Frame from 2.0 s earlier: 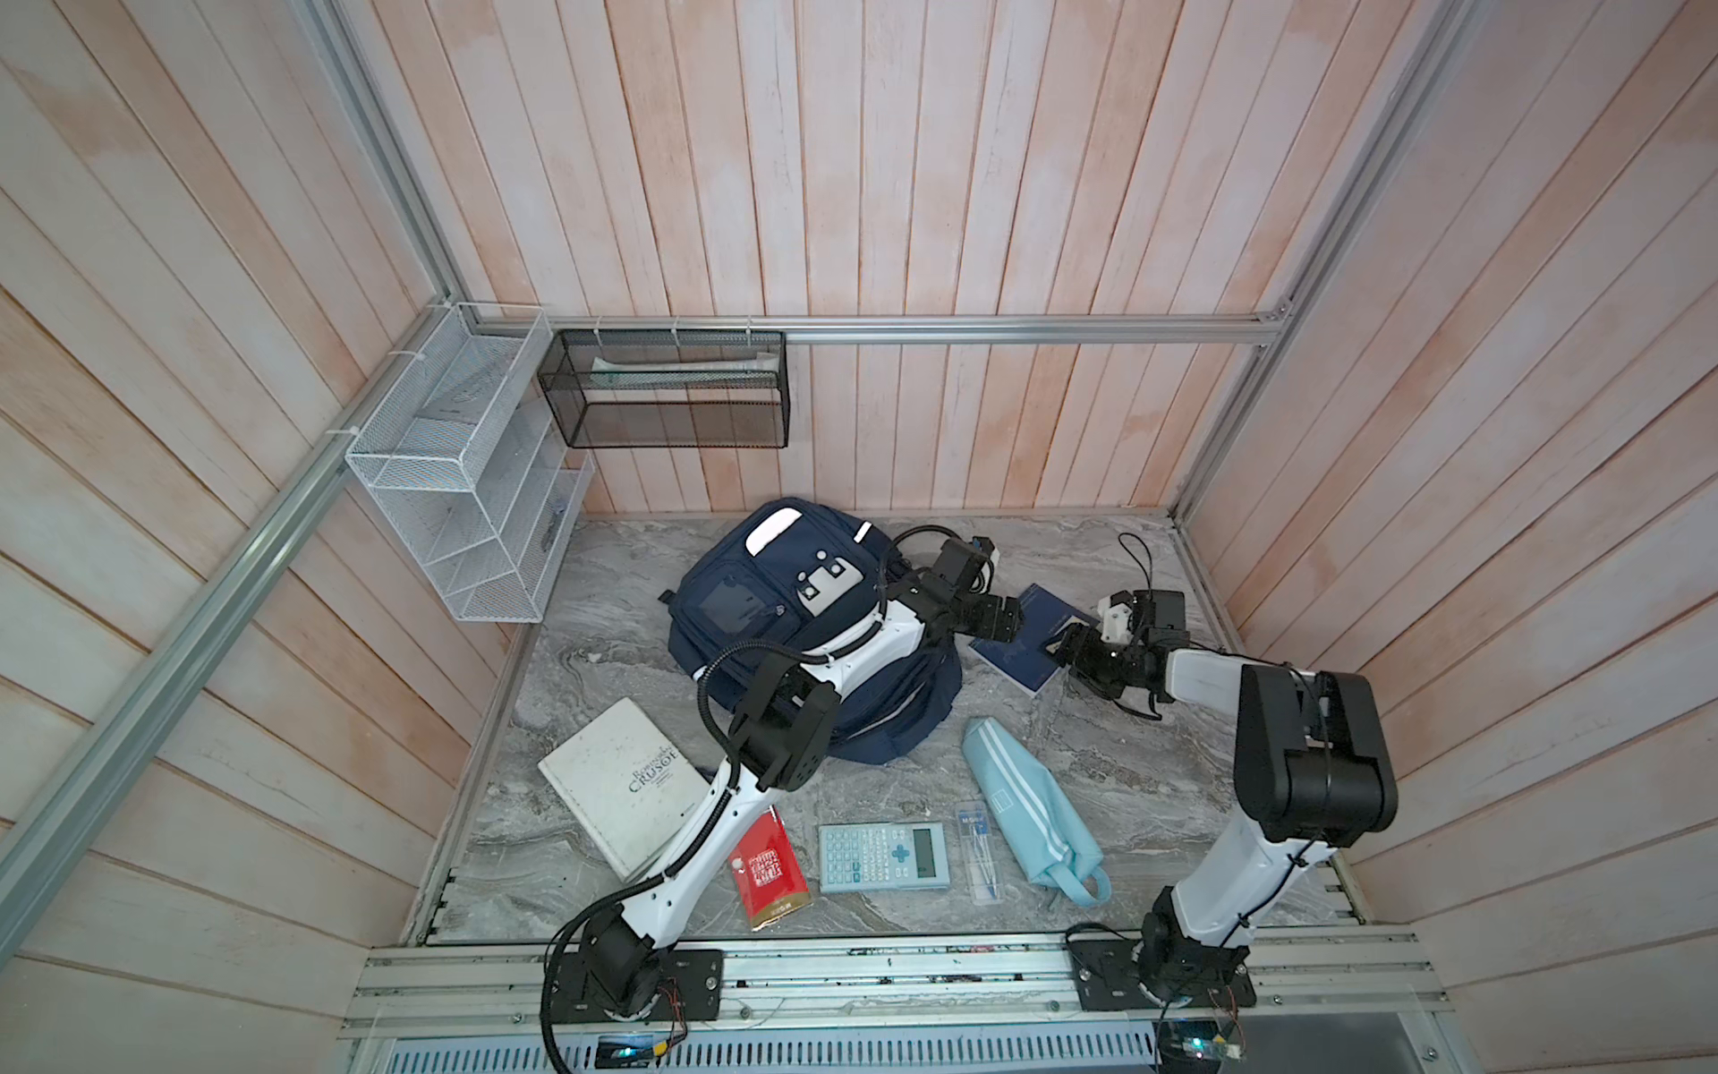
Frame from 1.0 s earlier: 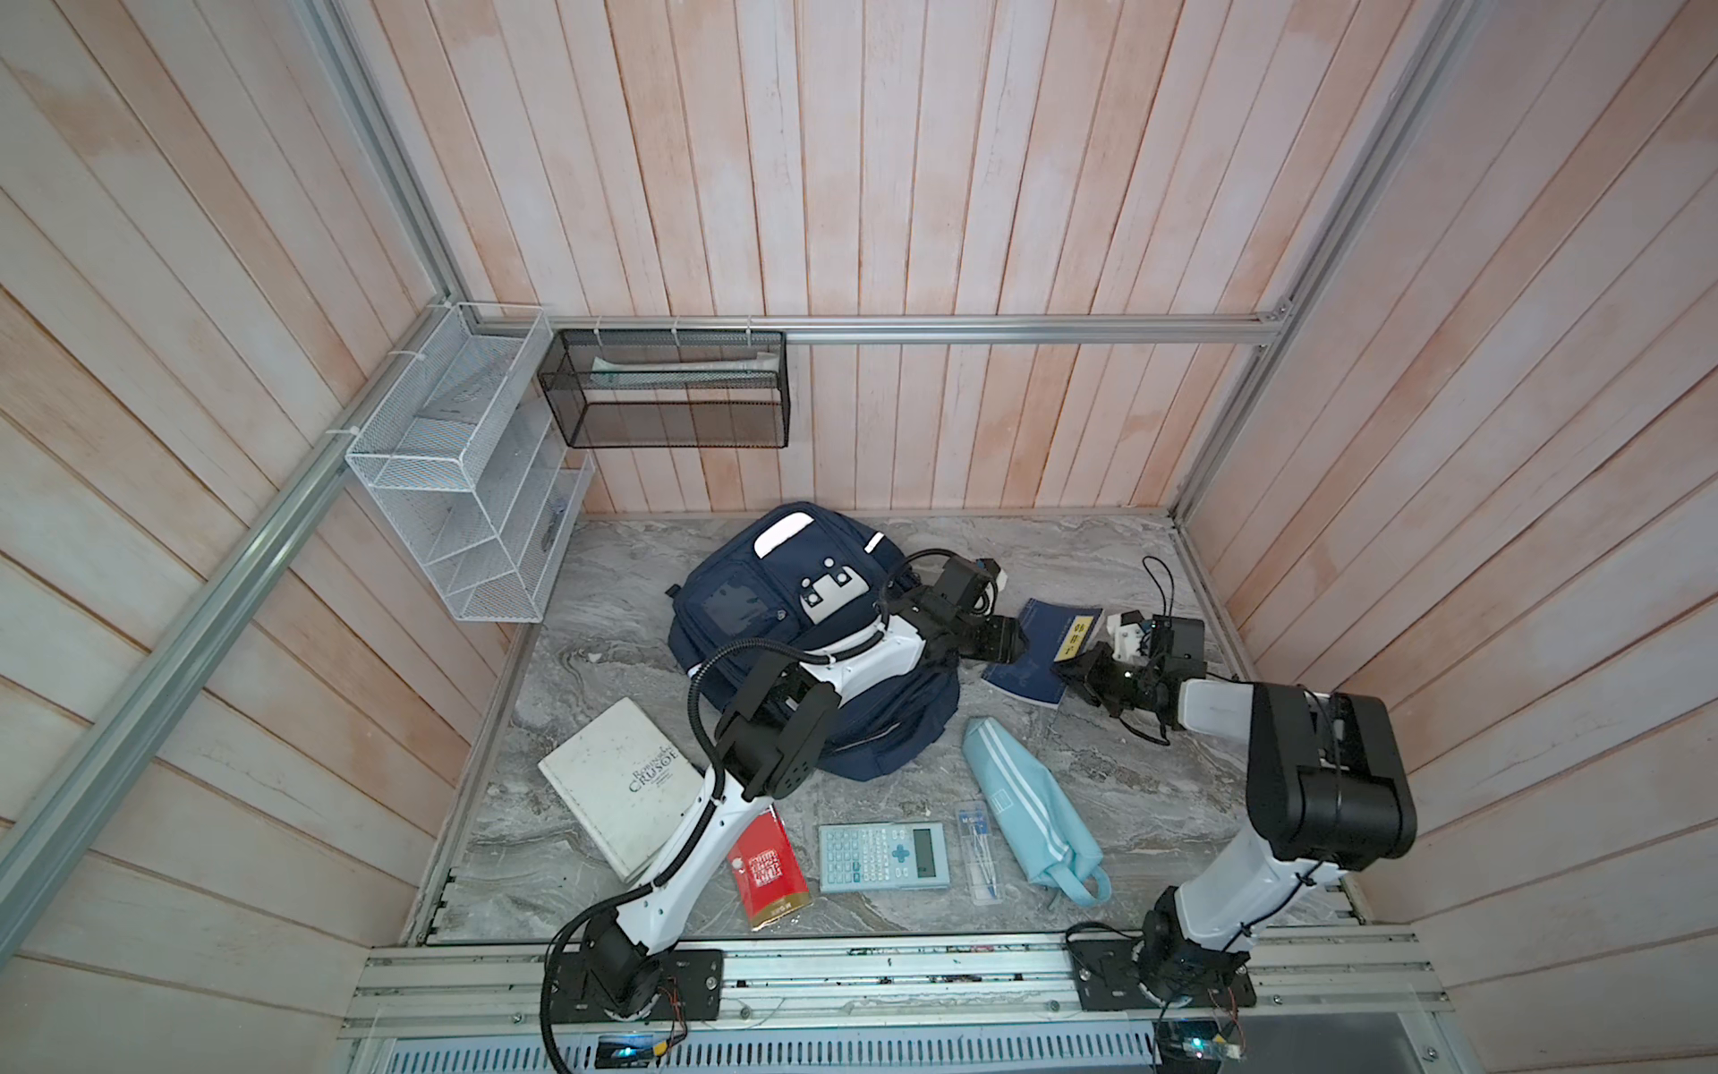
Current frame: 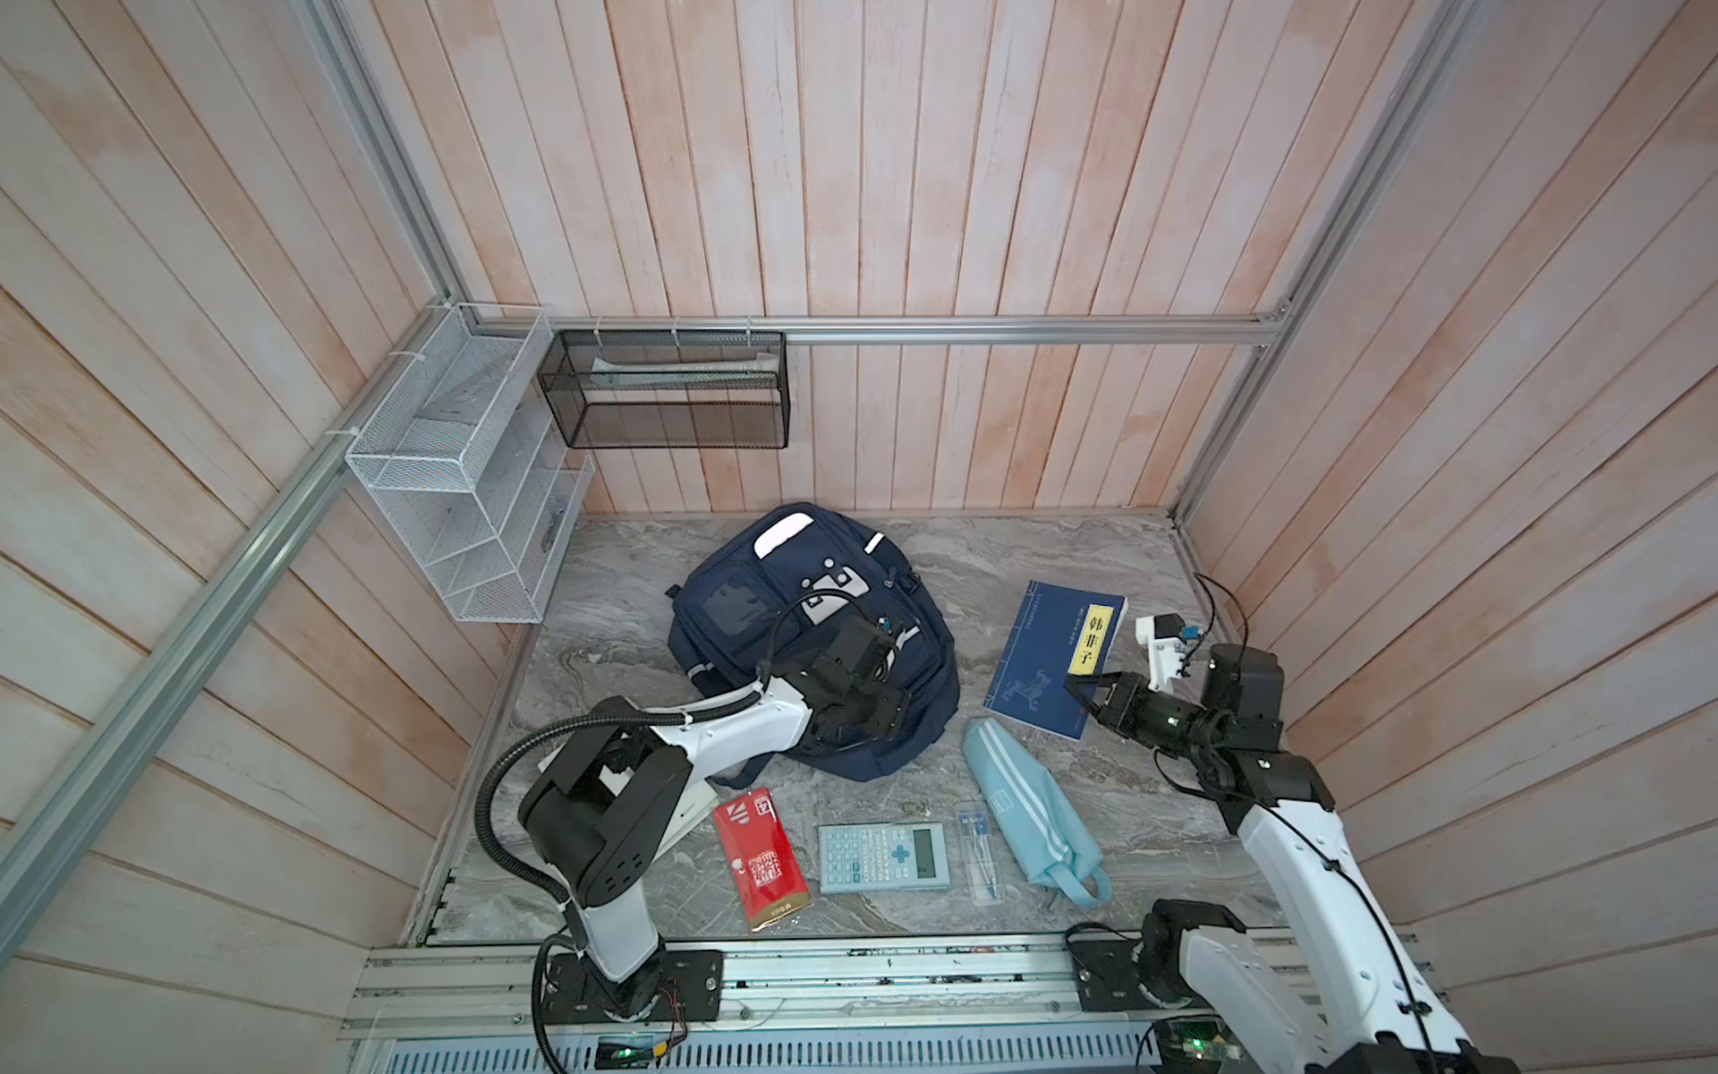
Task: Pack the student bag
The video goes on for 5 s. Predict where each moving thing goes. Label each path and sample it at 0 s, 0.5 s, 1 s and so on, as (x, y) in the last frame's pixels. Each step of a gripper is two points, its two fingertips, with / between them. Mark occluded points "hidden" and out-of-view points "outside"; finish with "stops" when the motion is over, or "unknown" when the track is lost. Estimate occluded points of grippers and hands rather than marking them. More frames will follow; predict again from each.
blue book with yellow label: (1055, 658) (983, 683) (940, 698) hidden hidden hidden hidden hidden hidden hidden hidden
robot's left gripper: (864, 690)/(903, 708) (887, 667)/(889, 668) (896, 609)/(899, 610) (886, 593)/(888, 593) (862, 616)/(902, 619) (745, 679)/(800, 667) (631, 801)/(675, 749) (581, 809)/(610, 744) (583, 793)/(606, 737) (598, 768)/(618, 725) (582, 775)/(610, 723)
robot's right gripper: (1069, 681)/(1071, 683) (1013, 732)/(1015, 734) (913, 658)/(914, 660) (856, 613)/(874, 633) (935, 630)/(973, 643) (806, 652)/(850, 637) (698, 724)/(733, 700) (662, 736)/(691, 712) (655, 750)/(680, 733) (658, 750)/(664, 748) (667, 739)/(667, 739)

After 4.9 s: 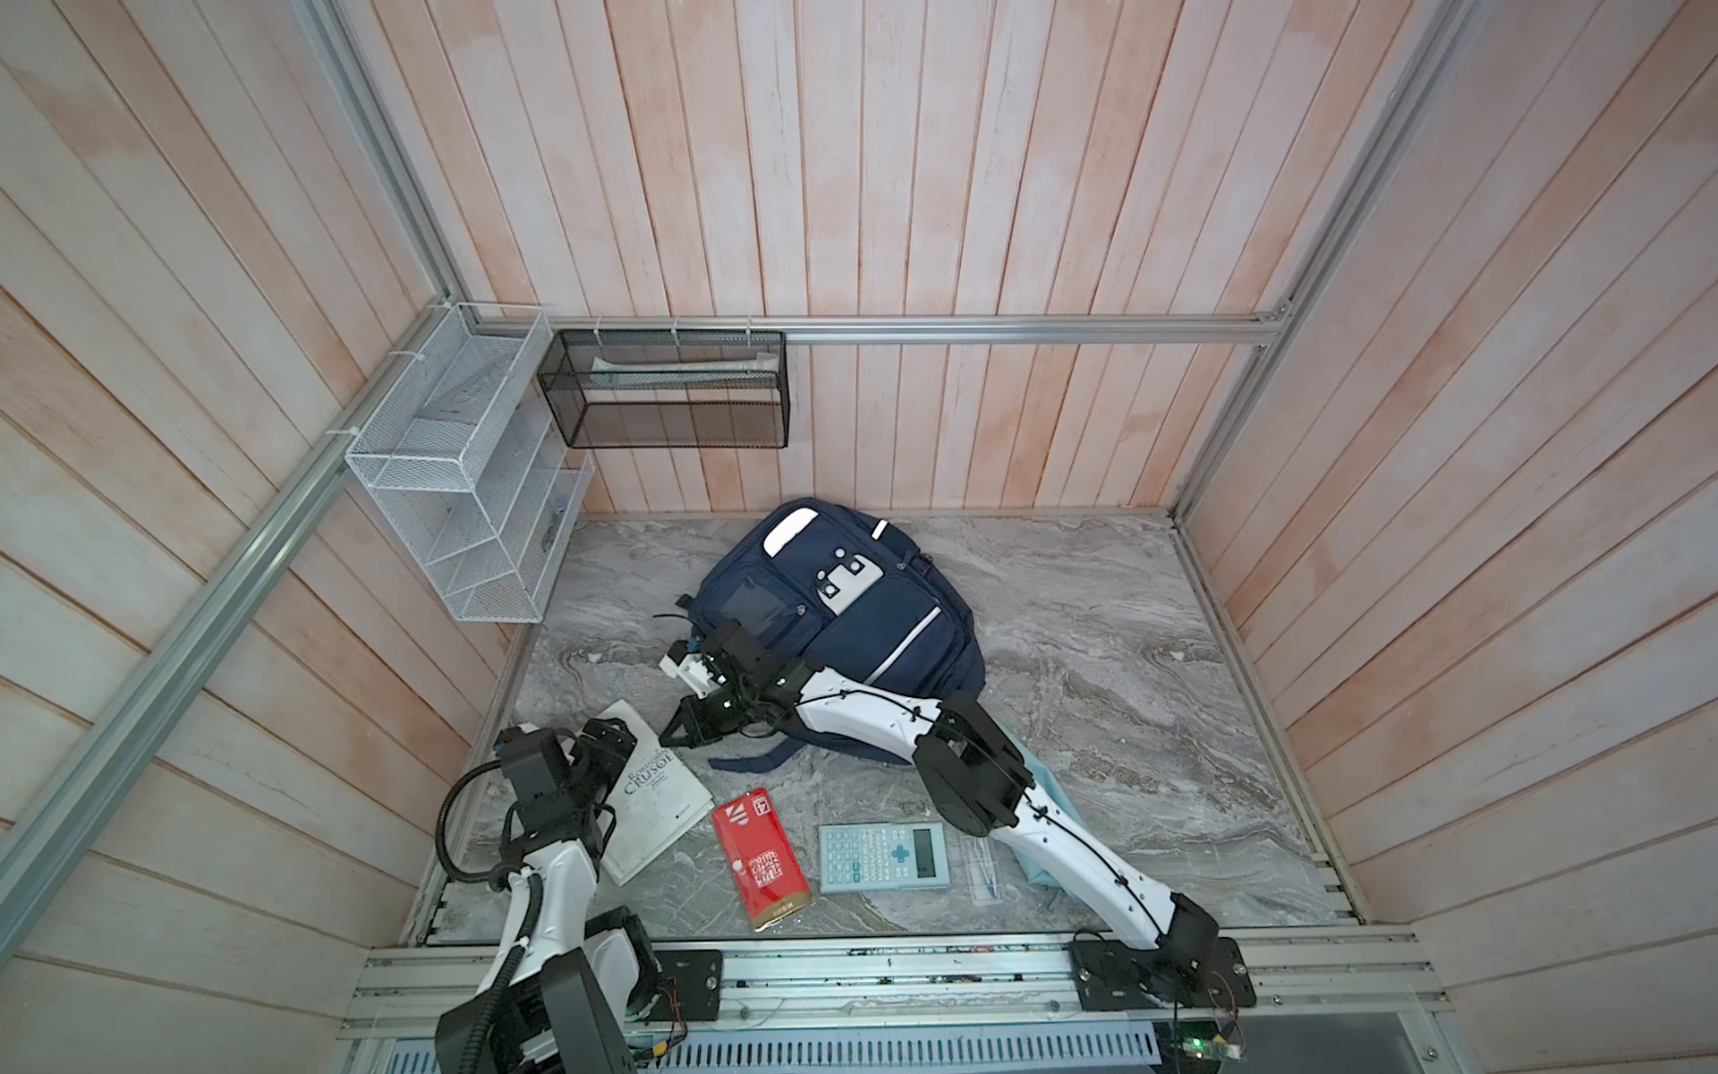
white book: (623, 789) (628, 785) (643, 771) (663, 757) (677, 752) (680, 753) (686, 745) (683, 746) (675, 727) (720, 702) (787, 676)
robot's left gripper: (595, 771)/(620, 723) (561, 811)/(580, 752) (567, 791)/(590, 739) (601, 767)/(625, 723) (617, 763)/(638, 723) (622, 771)/(640, 731) (636, 757)/(647, 728) (644, 754)/(655, 721) (646, 713)/(649, 708) (680, 654)/(682, 651) (744, 653)/(749, 644)
robot's right gripper: (661, 743)/(661, 743) (674, 734)/(675, 734) (659, 737)/(675, 732) (676, 715)/(690, 713) (693, 703)/(695, 703) (696, 708)/(696, 708) (704, 693)/(705, 694) (701, 697)/(701, 697) (699, 688)/(704, 689) (746, 647)/(759, 647) (799, 667)/(799, 667)

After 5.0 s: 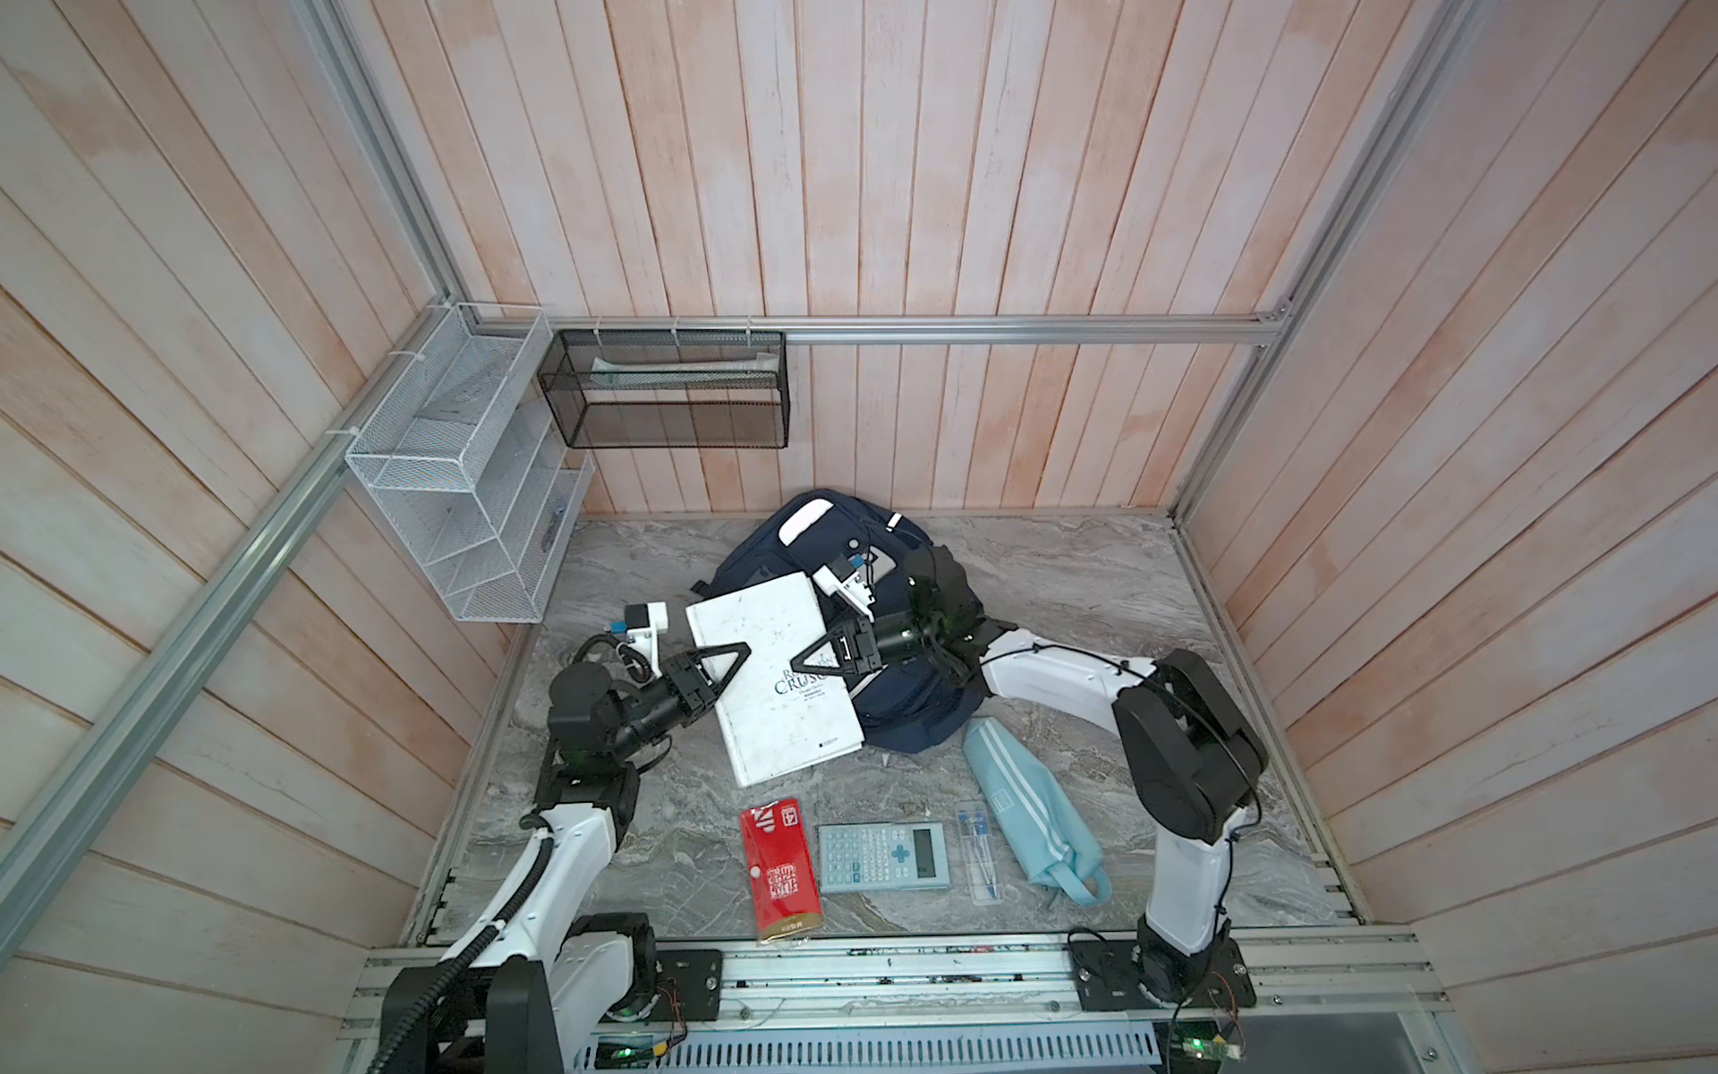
white book: (773, 679) (969, 636) (1067, 651) (1087, 673) (1037, 685) (946, 647) hidden hidden hidden hidden hidden
robot's left gripper: (743, 652)/(746, 647) (804, 607)/(847, 600) (881, 638)/(927, 659) (891, 646)/(941, 672) (919, 649)/(920, 650) (897, 585)/(898, 585) (895, 590)/(896, 591) (904, 629)/(909, 629) (798, 639)/(842, 624) (730, 698)/(756, 672) (768, 662)/(769, 662)
robot's right gripper: (793, 668)/(793, 668) (997, 625)/(1000, 627) (1107, 649)/(1110, 654) (1098, 672)/(1103, 677) (1067, 687)/(1071, 692) (962, 645)/(966, 649) (887, 590)/(898, 611) (986, 624)/(1010, 646) (907, 702)/(948, 701) (836, 758)/(874, 750) (860, 727)/(897, 726)

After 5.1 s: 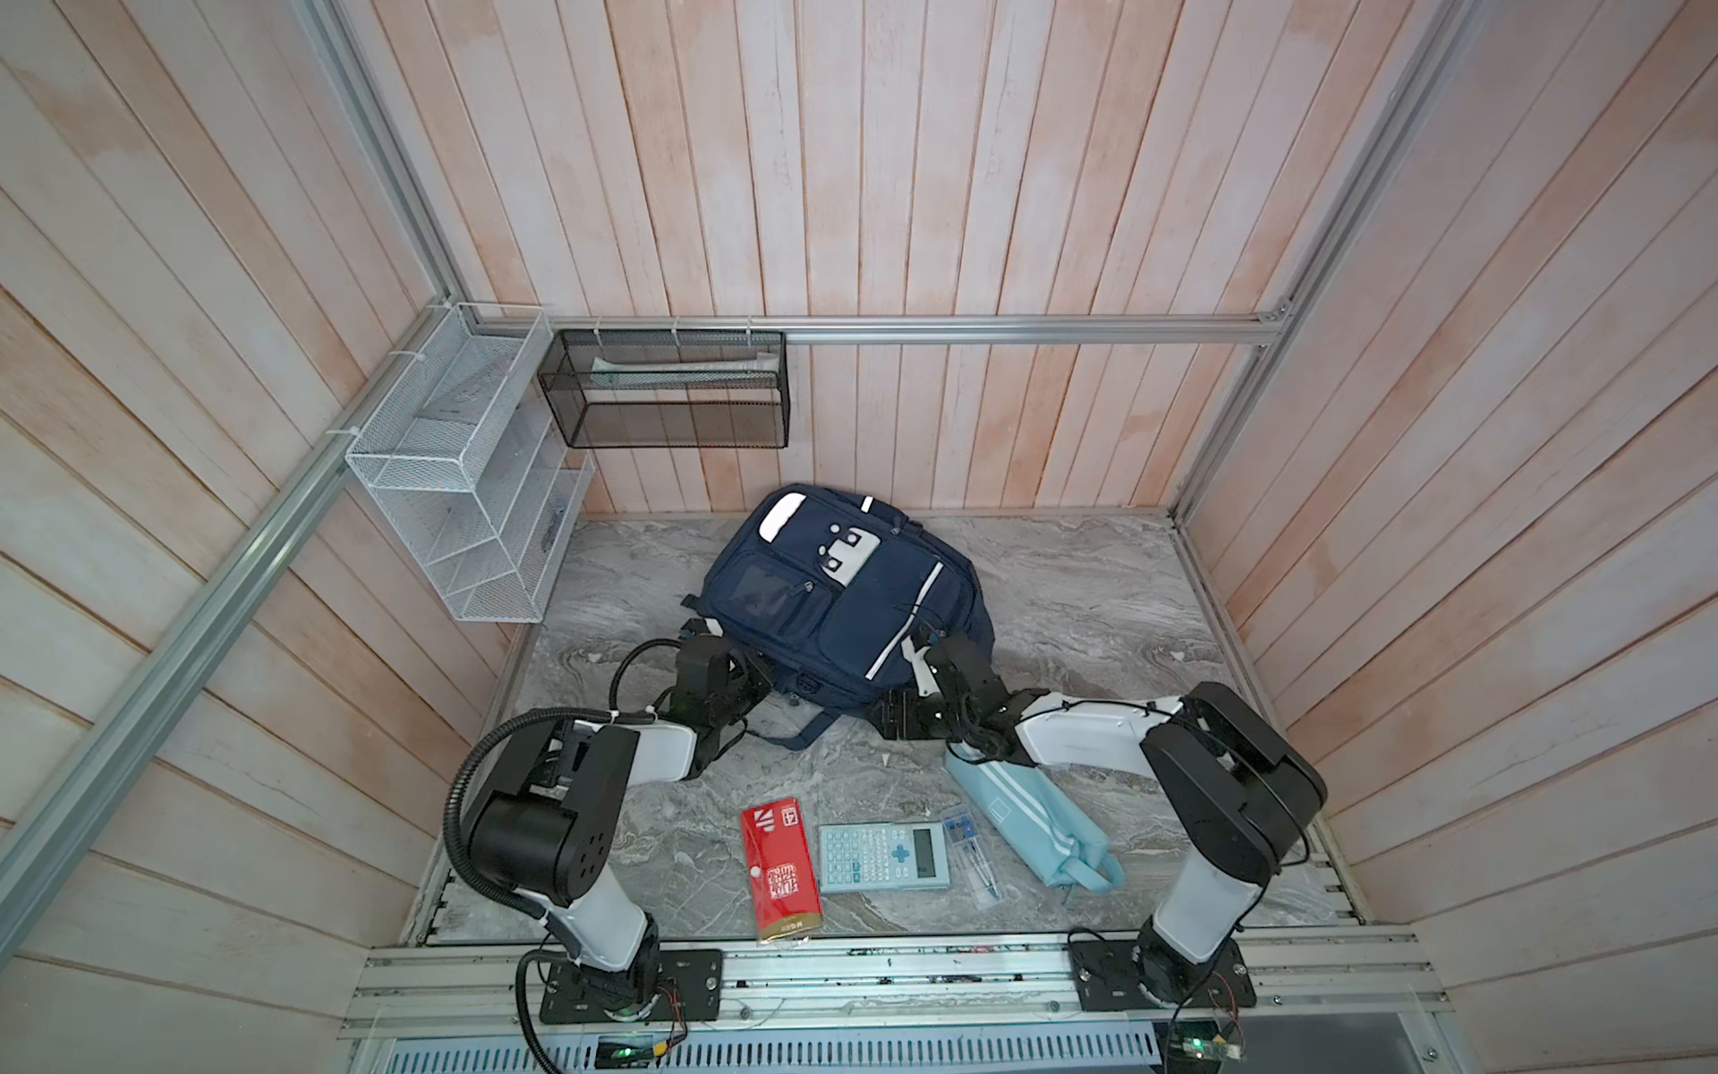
navy backpack: (846, 604) (846, 607) (853, 609) (849, 610) (836, 611) (819, 606) (807, 614) (795, 621) (813, 625) (852, 629) (891, 633)
robot's left gripper: (773, 664)/(773, 664) (792, 676)/(792, 676) (796, 680)/(796, 680) (783, 677)/(783, 677) (782, 675)/(782, 675) (759, 702)/(781, 672) (789, 707)/(789, 707) (778, 712)/(778, 712) (750, 665)/(763, 646) (776, 716)/(798, 689) (807, 684)/(807, 683)
robot's right gripper: (867, 713)/(905, 712) (814, 731)/(851, 721) (808, 705)/(830, 701) (861, 709)/(863, 709) (951, 704)/(952, 704) (838, 713)/(840, 712) (816, 740)/(817, 739) (910, 689)/(911, 688) (887, 731)/(889, 731) (803, 738)/(804, 737) (824, 740)/(825, 739)

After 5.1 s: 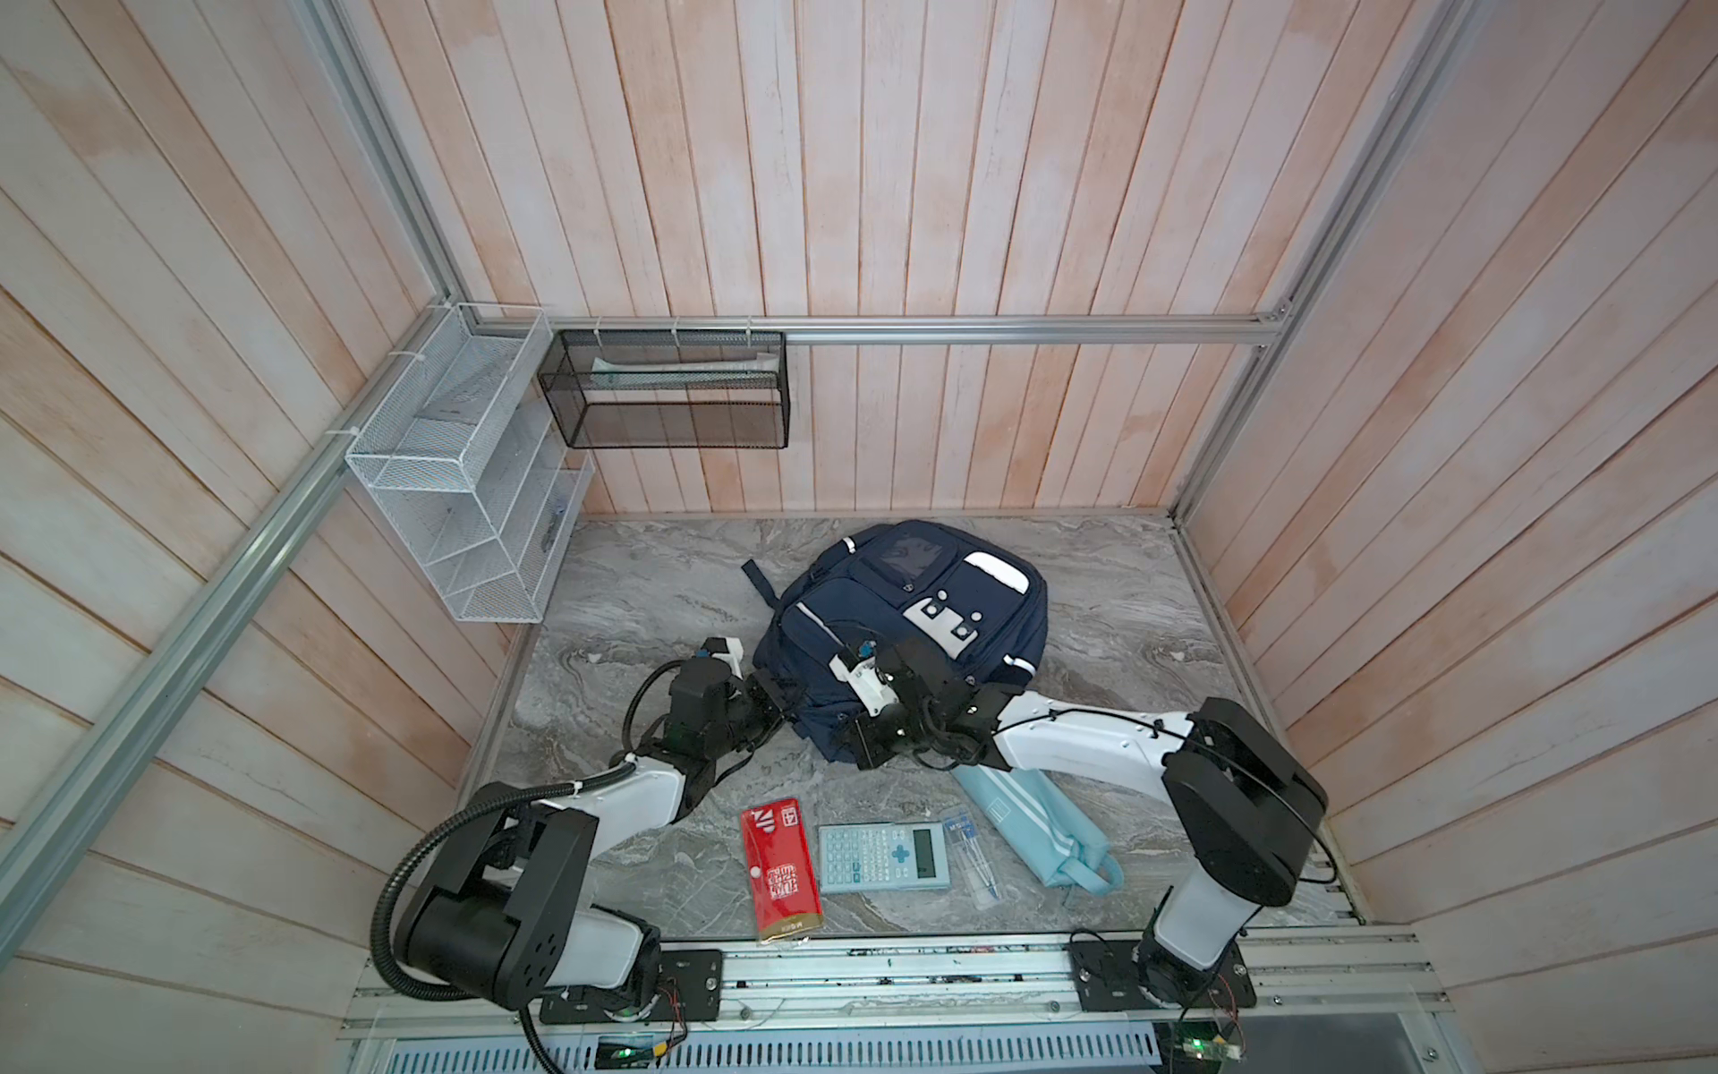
navy backpack: (899, 634) (888, 634) (871, 634) (863, 634) (862, 633) (860, 635) (852, 636) stops
robot's left gripper: (800, 685)/(801, 684) (800, 688)/(801, 687) (786, 687)/(787, 685) (793, 693)/(794, 691) (775, 687)/(777, 685) (764, 694)/(765, 692) (741, 684)/(746, 677) (734, 665)/(762, 642) (759, 679)/(776, 661) (768, 637)/(808, 613) (825, 712)/(858, 700)
robot's right gripper: (836, 738)/(838, 737) (881, 728)/(882, 727) (869, 734)/(871, 734) (892, 717)/(893, 717) (886, 729)/(887, 729) (961, 703)/(962, 703) (967, 694)/(982, 692) (963, 624)/(1002, 626) (948, 679)/(975, 677) (916, 646)/(950, 622) (899, 695)/(921, 662)

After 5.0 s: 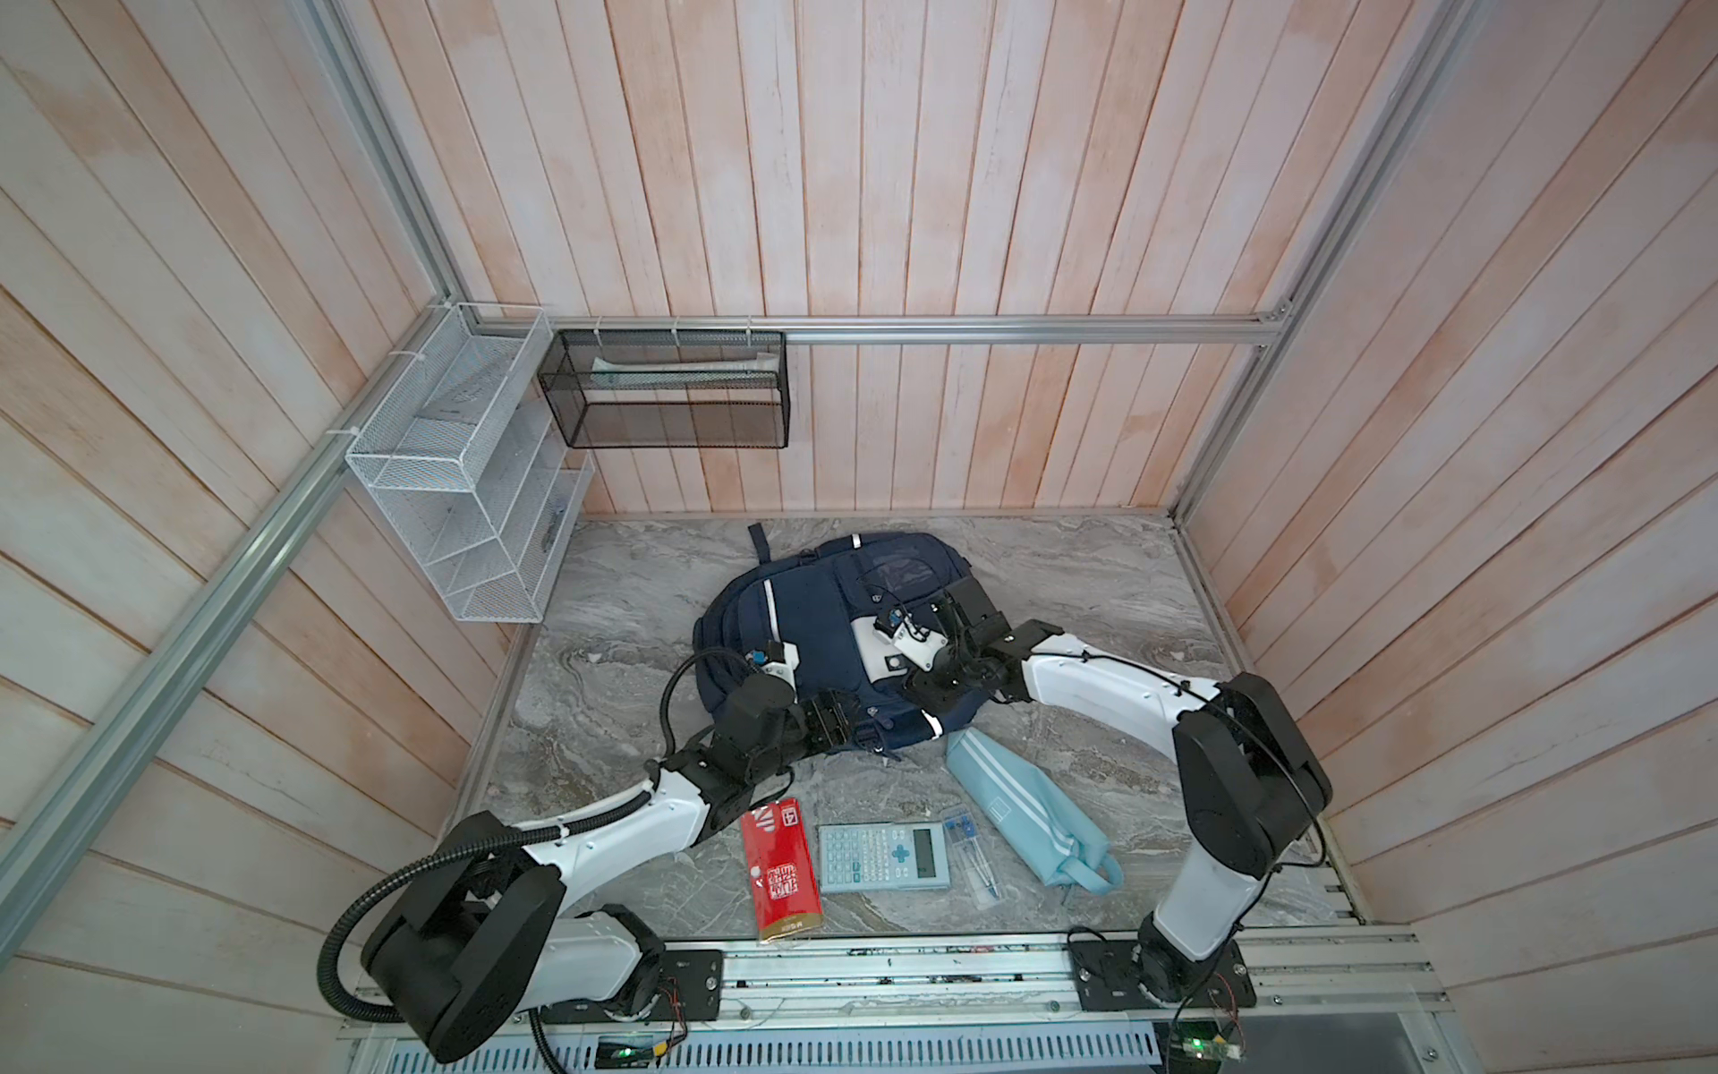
robot's left gripper: (825, 712)/(858, 700) (819, 713)/(847, 702) (837, 688)/(863, 685) (836, 716)/(867, 713) (832, 704)/(833, 704) (781, 692)/(782, 692) (807, 701)/(808, 701) (774, 687)/(775, 686) (786, 678)/(786, 677) (832, 712)/(832, 711) (816, 705)/(816, 705)
robot's right gripper: (899, 695)/(921, 662) (888, 667)/(891, 663) (885, 670)/(887, 667) (884, 667)/(886, 665) (890, 673)/(892, 670) (902, 665)/(923, 645) (814, 705)/(832, 674) (848, 695)/(849, 694) (904, 659)/(920, 641) (868, 701)/(898, 653) (850, 693)/(851, 690)

